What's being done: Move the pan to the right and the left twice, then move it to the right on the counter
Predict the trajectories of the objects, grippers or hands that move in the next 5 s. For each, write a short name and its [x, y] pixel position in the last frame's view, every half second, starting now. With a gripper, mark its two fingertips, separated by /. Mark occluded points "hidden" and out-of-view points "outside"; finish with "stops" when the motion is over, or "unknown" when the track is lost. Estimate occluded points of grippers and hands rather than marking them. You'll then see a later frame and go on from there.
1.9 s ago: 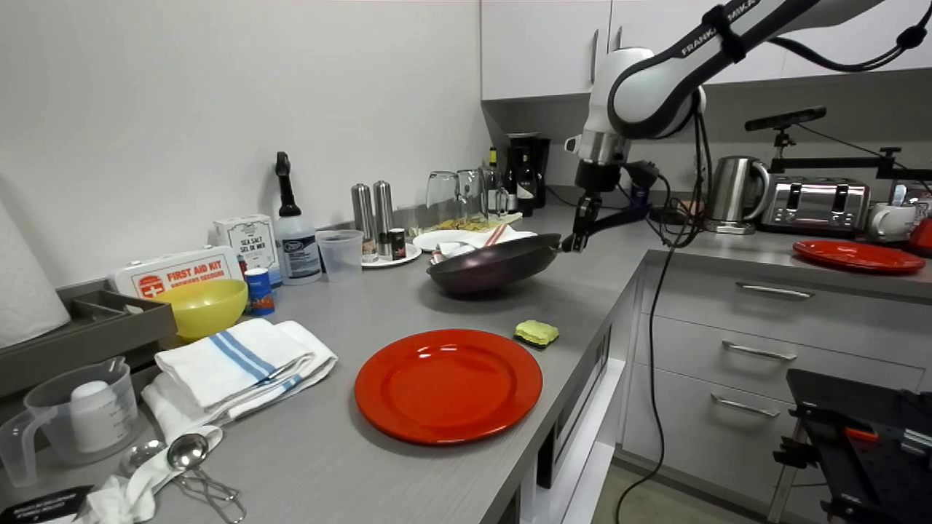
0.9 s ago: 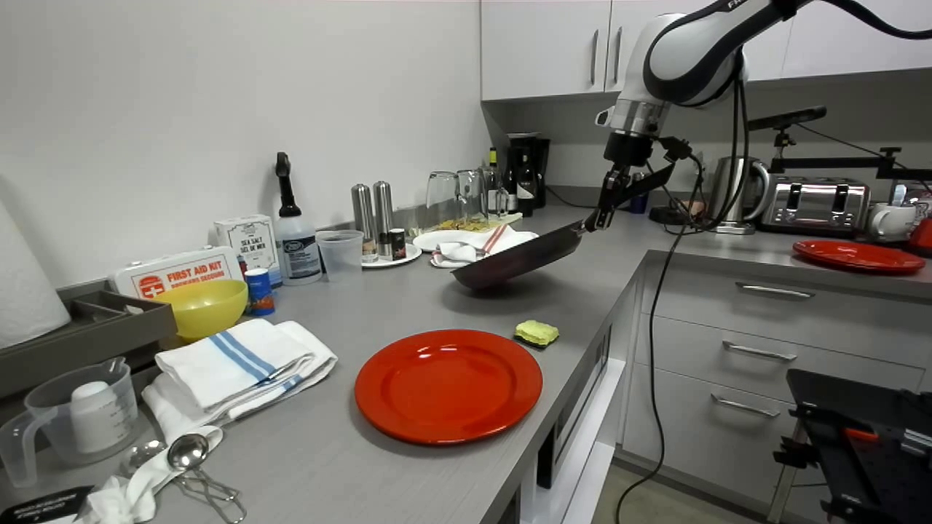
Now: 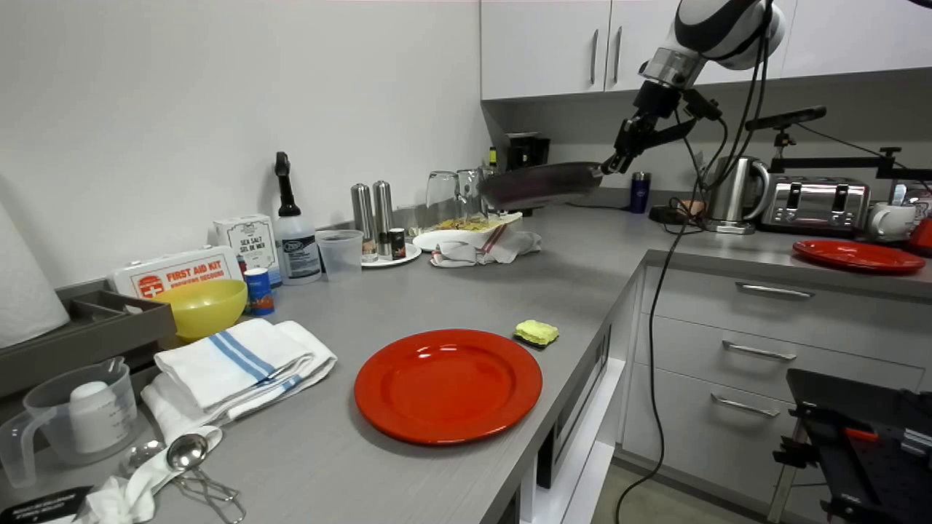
dark frying pan: [561, 178] [563, 160] [566, 142] [567, 142] [572, 152] [583, 175] [599, 183] [611, 193] [613, 208] [610, 219] [606, 230]
gripper: [620, 173]/[613, 173] [621, 157]/[613, 156] [618, 146]/[609, 145] [618, 147]/[609, 146] [624, 154]/[615, 155] [632, 176]/[622, 179] [643, 187]/[632, 189] [663, 195]/[649, 196] [652, 215]/[638, 215] [653, 221]/[640, 223] [652, 231]/[638, 232]

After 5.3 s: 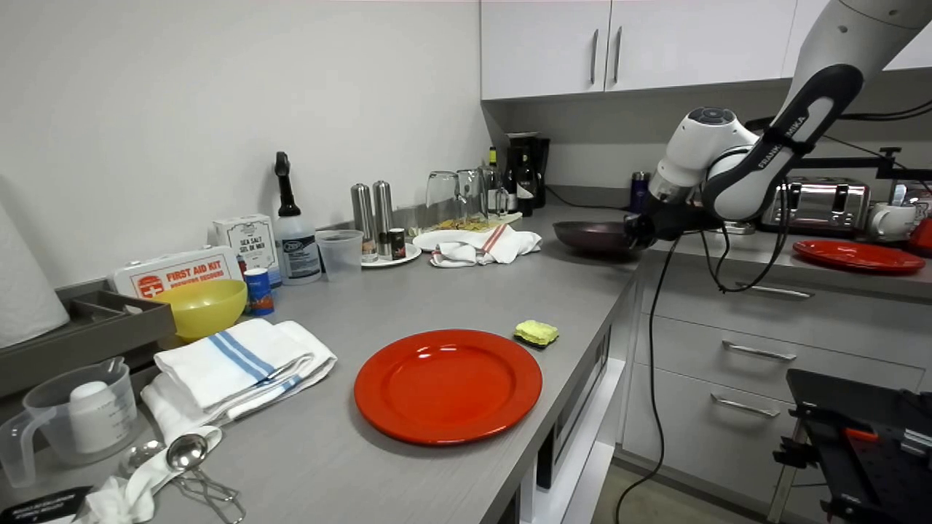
gripper: [644, 245]/[630, 246] [636, 251]/[622, 252] [632, 258]/[618, 259] [629, 265]/[615, 267] [632, 262]/[610, 265] [633, 254]/[602, 257] [620, 225]/[591, 228] [635, 197]/[604, 199] [658, 203]/[625, 205] [660, 205]/[626, 206] [660, 219]/[625, 218]

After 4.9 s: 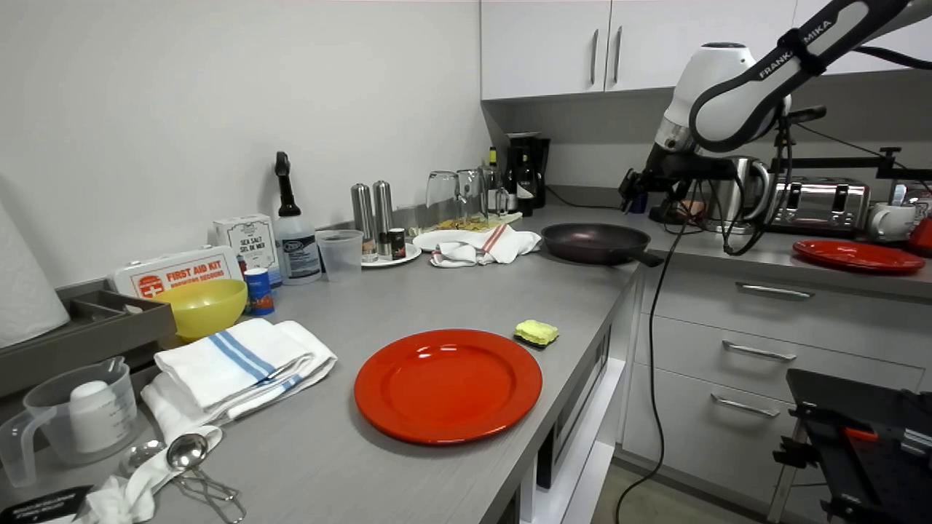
gripper: [659, 214]/[624, 213] [648, 230]/[615, 228] [648, 235]/[616, 234] [646, 241]/[613, 238] [641, 248]/[607, 245] [643, 249]/[609, 248] [639, 256]/[606, 255] [637, 256]/[604, 257] [630, 258]/[606, 258] stops

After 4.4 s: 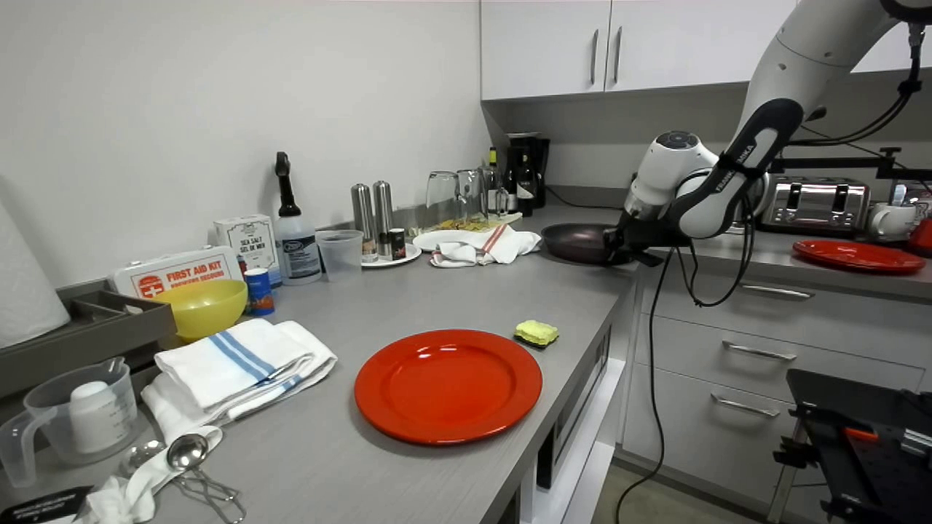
dark frying pan: [599, 245] [593, 242] [588, 240] [582, 237] [578, 217] [558, 218] [549, 237] [545, 244] [547, 235] [544, 241] [540, 244]
gripper: [626, 258]/[610, 258] [625, 258]/[609, 258] [619, 253]/[602, 253] [614, 241]/[597, 240] [611, 222]/[594, 222] [599, 219]/[584, 220] [599, 247]/[588, 251] [610, 233]/[603, 236] [614, 227]/[609, 228] [612, 234]/[608, 237] [605, 239]/[602, 242]

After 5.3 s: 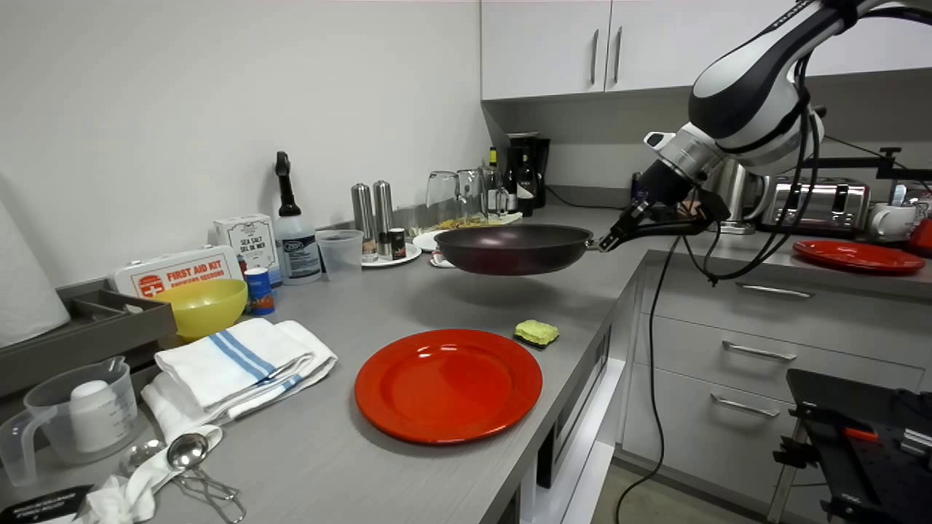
dark frying pan: [537, 246] [535, 247] [536, 246] [540, 252] [540, 271] [531, 272] [523, 268] [521, 268] [524, 266] [557, 269] [563, 273]
gripper: [603, 245]/[600, 249] [598, 249]/[594, 253] [598, 250]/[594, 254] [601, 255]/[596, 260] [599, 276]/[592, 280] [582, 281]/[573, 286] [574, 273]/[560, 280] [576, 265]/[558, 274] [580, 231]/[563, 237] [609, 238]/[595, 245] [620, 231]/[605, 235]

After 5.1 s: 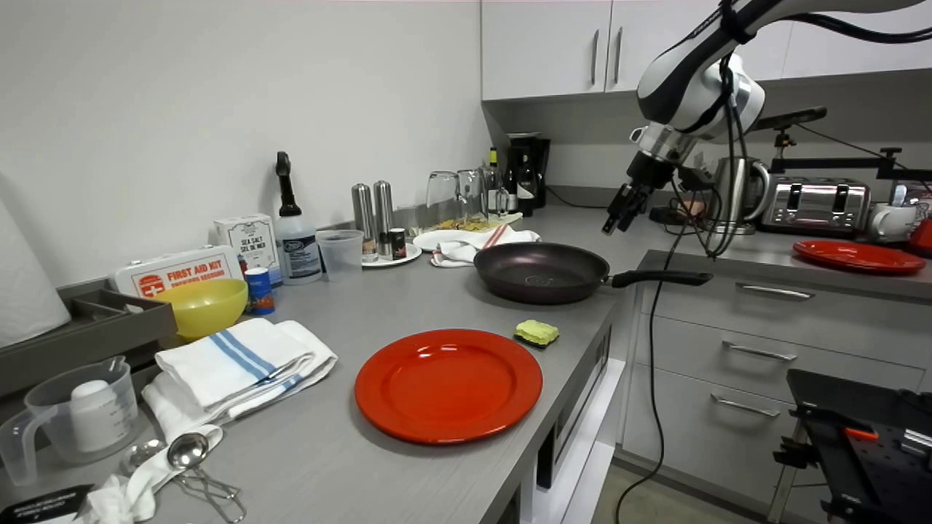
gripper: [621, 231]/[606, 235] [627, 231]/[612, 240] [637, 228]/[623, 240] [649, 221]/[636, 232] [647, 219]/[636, 229] [662, 216]/[650, 224] [662, 225]/[651, 233] [660, 243]/[649, 253] [659, 252]/[648, 264] [659, 264]/[648, 276] [645, 269]/[633, 283]

